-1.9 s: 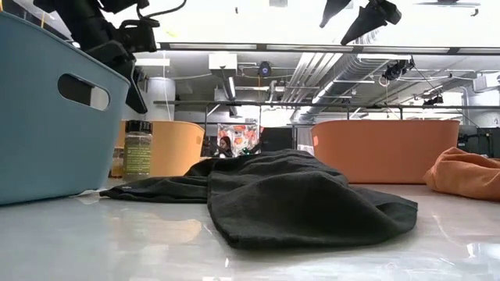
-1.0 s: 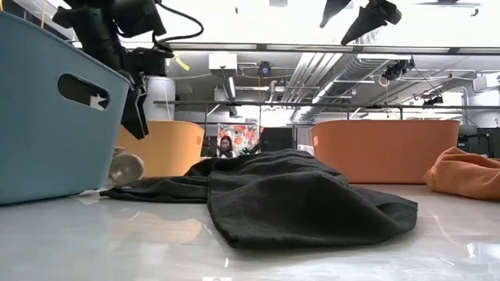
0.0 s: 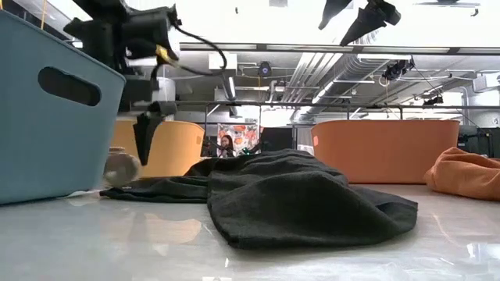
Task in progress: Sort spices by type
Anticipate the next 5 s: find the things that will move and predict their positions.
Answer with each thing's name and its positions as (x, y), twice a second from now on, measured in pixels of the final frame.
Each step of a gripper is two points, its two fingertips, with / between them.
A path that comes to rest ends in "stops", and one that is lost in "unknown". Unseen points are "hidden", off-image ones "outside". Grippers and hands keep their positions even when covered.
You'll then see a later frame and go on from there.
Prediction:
green-label spice bottle with black cap: (121, 169) (148, 114) (174, 60) (190, 27) hidden hidden hidden hidden hidden hidden hidden
robot's left gripper: (142, 166)/(100, 174) (142, 173)/(109, 181) (158, 128)/(149, 131) outside outside outside outside outside outside outside outside
robot's right gripper: (319, 31)/(341, 47) (318, 33)/(340, 49) (318, 33)/(339, 48) outside outside outside outside outside outside/(263, 13) outside/(266, 4) outside/(267, 8)

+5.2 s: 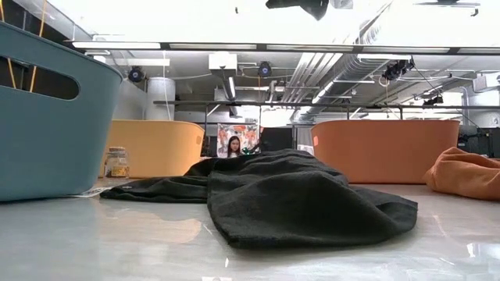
robot's right gripper: outside/(267, 8) outside/(267, 9) outside/(266, 12) outside/(267, 2) outside outside outside outside outside outside outside

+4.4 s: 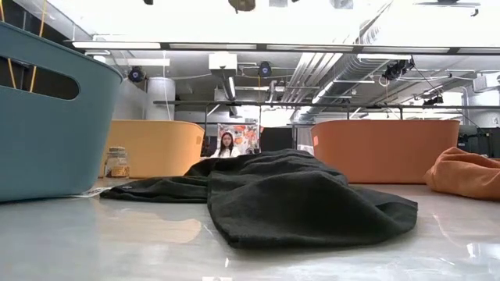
green-label spice bottle with black cap: (241, 0) (237, 1) (232, 2) (224, 3) (206, 8) (165, 47) (134, 100) hidden hidden hidden hidden
robot's left gripper: outside outside outside outside outside (169, 27)/(177, 24) (129, 87)/(141, 86) (128, 117)/(140, 117) (132, 128)/(146, 129) (132, 128)/(148, 130) (135, 131)/(151, 132)
robot's right gripper: outside outside outside outside outside outside/(243, 9) outside/(245, 12) stops

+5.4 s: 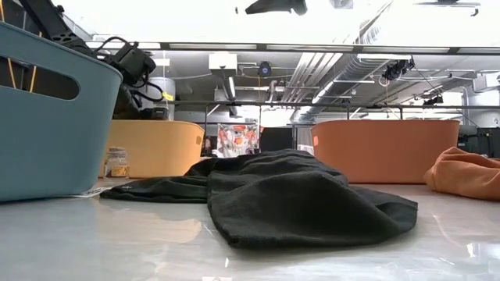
robot's left gripper: (134, 132)/(150, 132) (134, 137)/(149, 139) (135, 139)/(150, 143) (144, 134)/(160, 135) (144, 134)/(164, 136) (145, 121)/(165, 123) (163, 117)/(178, 115) (159, 117)/(173, 112) (156, 130)/(164, 132) (168, 144)/(167, 150) (166, 151)/(162, 158)

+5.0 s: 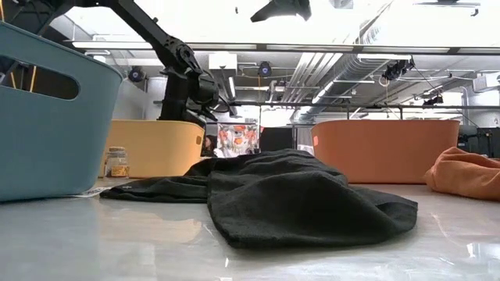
yellow plastic basket: (148, 149) (148, 149) (149, 149) (150, 149) (152, 149) (154, 149) (154, 149) (154, 149) (154, 149) (154, 149) (158, 127)
robot's left gripper: (165, 151)/(162, 158) (162, 150)/(158, 158) (157, 152)/(152, 160) (158, 156)/(154, 164) (159, 161)/(159, 161) (159, 162)/(159, 162) (180, 136)/(179, 138) (194, 137)/(187, 140) (190, 152)/(179, 155) (193, 157)/(180, 161) (187, 169)/(176, 173)
robot's right gripper: outside/(251, 20) outside/(251, 21) outside/(251, 21) outside/(251, 20) outside/(251, 20) outside/(251, 20) outside/(250, 20) outside/(255, 27) outside/(256, 28) outside/(257, 29) (239, 2)/(259, 32)

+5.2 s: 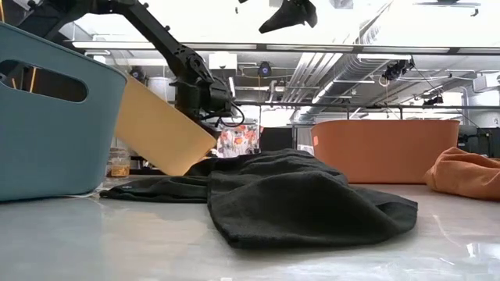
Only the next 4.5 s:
spice bottle with yellow and blue label: hidden hidden (181, 114) (163, 105) (145, 96) (127, 99) (110, 109) (97, 95) (127, 69) (170, 64)
yellow plastic basket: (159, 127) (159, 126) (158, 145) (158, 145) (158, 146) (157, 146) stops
robot's left gripper: (185, 169)/(174, 173) (182, 167)/(176, 168) (206, 113)/(203, 115) (178, 22)/(176, 14) (158, 54)/(156, 39) (153, 94)/(155, 91) (135, 96)/(138, 100) (125, 90)/(130, 94) (154, 41)/(159, 39) (193, 45)/(198, 45)
robot's right gripper: (239, 3)/(259, 32) (240, 4)/(260, 33) (240, 5)/(260, 33) (238, 16)/(259, 41) (238, 31)/(258, 52) (238, 33)/(259, 54) (237, 30)/(258, 53) (235, 27)/(256, 51) outside/(233, 23) (203, 9)/(223, 40)

